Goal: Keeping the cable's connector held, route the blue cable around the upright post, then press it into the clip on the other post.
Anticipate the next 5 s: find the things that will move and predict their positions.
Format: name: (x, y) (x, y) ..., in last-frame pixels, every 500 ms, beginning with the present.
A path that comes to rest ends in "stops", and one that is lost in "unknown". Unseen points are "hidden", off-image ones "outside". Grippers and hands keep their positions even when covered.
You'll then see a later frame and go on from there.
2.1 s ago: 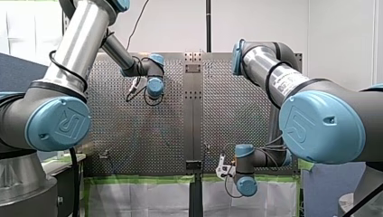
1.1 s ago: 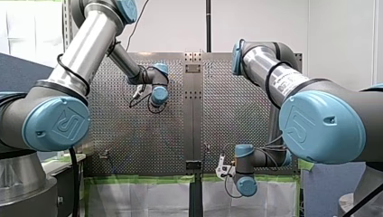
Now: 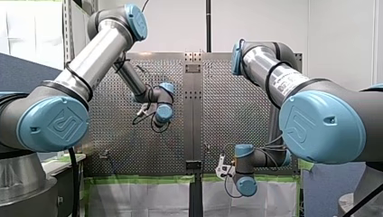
robot's left gripper: (161, 122) (161, 124) (163, 138) (164, 140) (167, 142) (169, 143) (169, 153) (172, 155) (177, 166) (183, 170) (184, 172)

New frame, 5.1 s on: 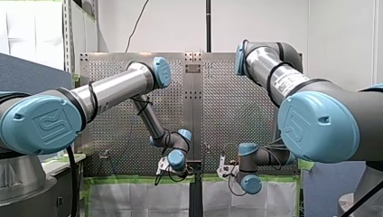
robot's left gripper: (185, 173) (187, 175) (194, 175) (200, 176) (203, 177) (204, 176) (203, 176) (202, 175) (199, 177) (196, 175) (196, 174)

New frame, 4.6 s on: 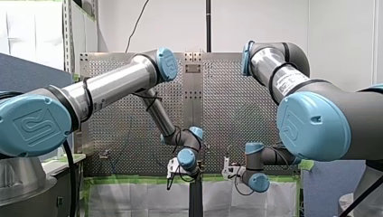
thin blue cable: (160, 138) (161, 139) (162, 140) (164, 140) (165, 140) (167, 140) (168, 140) (169, 141) stops
robot's left gripper: (196, 173) (196, 174) (199, 163) (200, 162) (202, 156) (203, 155) (203, 152) (201, 155) (201, 156) (201, 155) (201, 151)
robot's right gripper: (236, 169) (239, 170) (241, 170) (242, 163) (243, 162) (244, 159) (244, 156) stops

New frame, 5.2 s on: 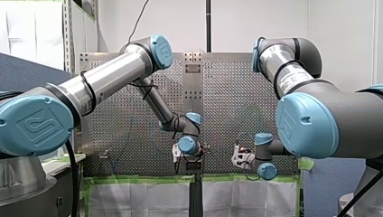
robot's left gripper: (201, 151) (200, 149) (198, 148) (196, 146) (196, 145) (197, 142) (196, 144) (195, 149) (197, 152) (202, 153) (204, 151)
robot's right gripper: (244, 154) (245, 151) (247, 148) (248, 146) (250, 143) (252, 141) stops

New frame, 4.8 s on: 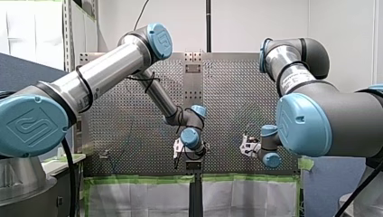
robot's left gripper: (204, 151) (204, 151) (205, 149) (213, 148) (213, 149) (210, 152) (209, 152) (206, 150) (205, 138) (200, 133) (194, 126)

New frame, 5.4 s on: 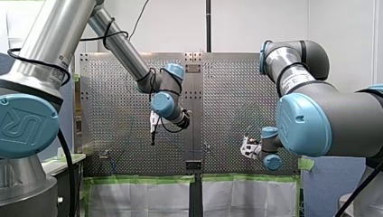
robot's left gripper: (188, 122) (179, 118) (179, 103) (178, 95) stops
robot's right gripper: (254, 145) (255, 145) (260, 141) (261, 127) (261, 120) stops

